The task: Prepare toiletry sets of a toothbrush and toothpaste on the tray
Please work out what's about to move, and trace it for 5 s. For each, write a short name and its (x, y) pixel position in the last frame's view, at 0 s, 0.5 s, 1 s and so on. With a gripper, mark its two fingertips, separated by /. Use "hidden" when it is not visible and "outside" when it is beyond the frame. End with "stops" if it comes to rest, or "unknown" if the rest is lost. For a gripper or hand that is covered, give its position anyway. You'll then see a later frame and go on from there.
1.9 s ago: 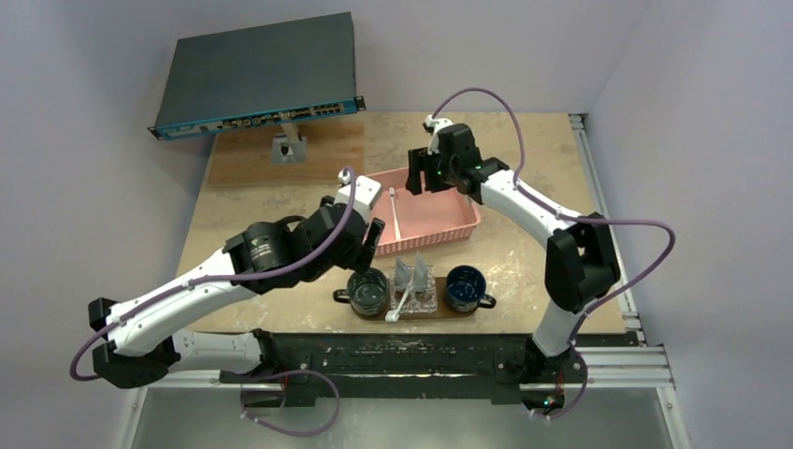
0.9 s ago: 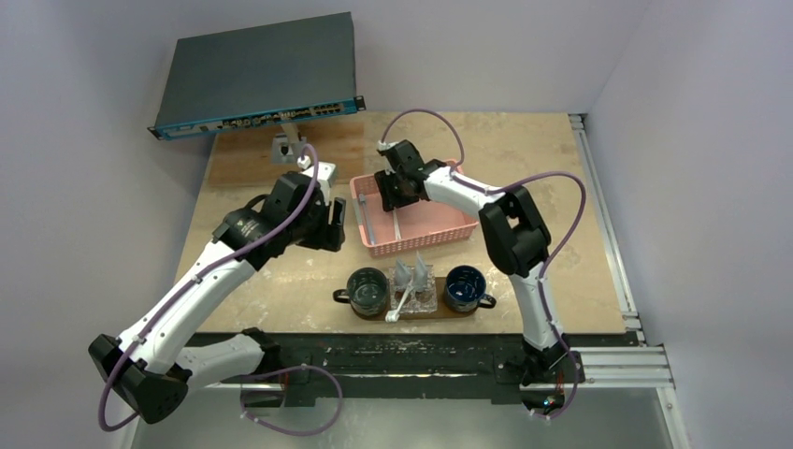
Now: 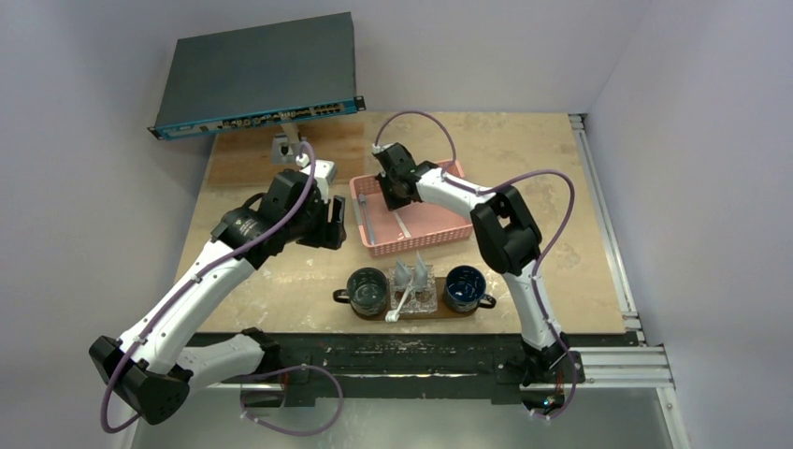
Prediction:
white toothbrush: (396, 215) (400, 196) (407, 178) (411, 179) (400, 206) (385, 215) (387, 202) (389, 199) (387, 208) (381, 232) (376, 261)
robot's left gripper: (318, 230)/(344, 235) (318, 229)/(344, 235) (334, 219)/(359, 224) (371, 210)/(388, 219) (386, 224)/(391, 238) (385, 231)/(383, 250) (384, 239)/(380, 251) (382, 245)/(381, 248) (380, 253)/(378, 256) (368, 274)/(368, 278) (355, 300)/(355, 304)
robot's right gripper: (392, 206)/(392, 206) (394, 190)/(394, 190) (399, 151)/(400, 151) (405, 154)/(405, 154) (398, 183)/(398, 183) (385, 189)/(385, 188) (389, 177)/(389, 177) (393, 178)/(393, 178) (388, 196)/(391, 187) (402, 228)/(406, 206) (408, 260)/(406, 234)

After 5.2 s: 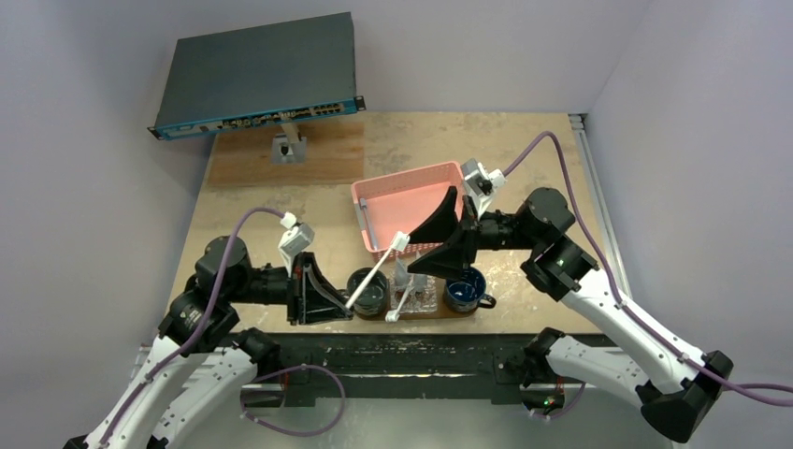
white toothbrush: (375, 270) (378, 284) (378, 284) (378, 283) (380, 286) (382, 289) (385, 292) (409, 277) (445, 277) (453, 281) (443, 278)
robot's left gripper: (353, 307)/(353, 312) (350, 318)/(350, 323) (351, 317)/(351, 322) (351, 317)/(351, 322) (351, 316)/(352, 321) (352, 314)/(352, 319) (349, 292)/(355, 311) (344, 277)/(356, 296) stops
robot's right gripper: (408, 265)/(405, 239) (405, 272)/(399, 248) (402, 269)/(396, 250) (400, 267)/(397, 257) (400, 266)/(397, 256) (399, 263)/(398, 259) (409, 271)/(408, 267) (435, 257)/(436, 253) (464, 259)/(468, 256) (467, 265)/(471, 262) (453, 264)/(458, 261)

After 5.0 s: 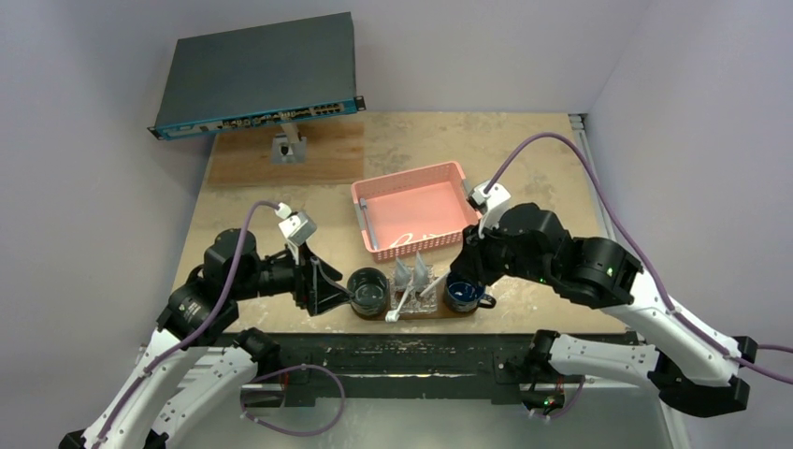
white toothbrush: (442, 278) (437, 283) (431, 283) (429, 284) (426, 290) (423, 296) (423, 299) stops
robot's left gripper: (342, 275)/(355, 293) (342, 275)/(355, 293) (343, 275)/(355, 293) (344, 275)/(356, 293) (343, 275)/(356, 292) (343, 275)/(356, 292) (343, 275)/(356, 292) (344, 275)/(357, 292) (343, 272)/(357, 289) (336, 262)/(354, 278) (313, 220)/(343, 231)
robot's right gripper: (453, 264)/(457, 261) (443, 271)/(448, 267) (435, 274)/(440, 271) (433, 275)/(438, 272) (430, 283)/(435, 280) (425, 295)/(430, 292) (427, 301)/(432, 298) (428, 305)/(438, 299) (426, 295)/(445, 284) (431, 246)/(457, 235) (460, 176)/(488, 172)

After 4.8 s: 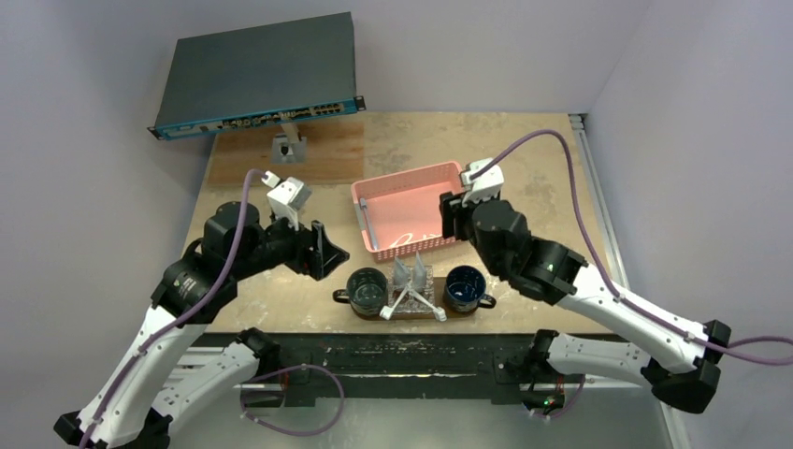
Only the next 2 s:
robot's left gripper: (323, 238)/(348, 253) (284, 191)/(319, 193) (269, 195)/(306, 191) (262, 222)/(301, 218) (273, 234)/(310, 236)
robot's right gripper: (442, 204)/(469, 196) (490, 157)/(515, 157) (491, 154)/(528, 154) (493, 174)/(529, 172) (491, 187)/(525, 183)

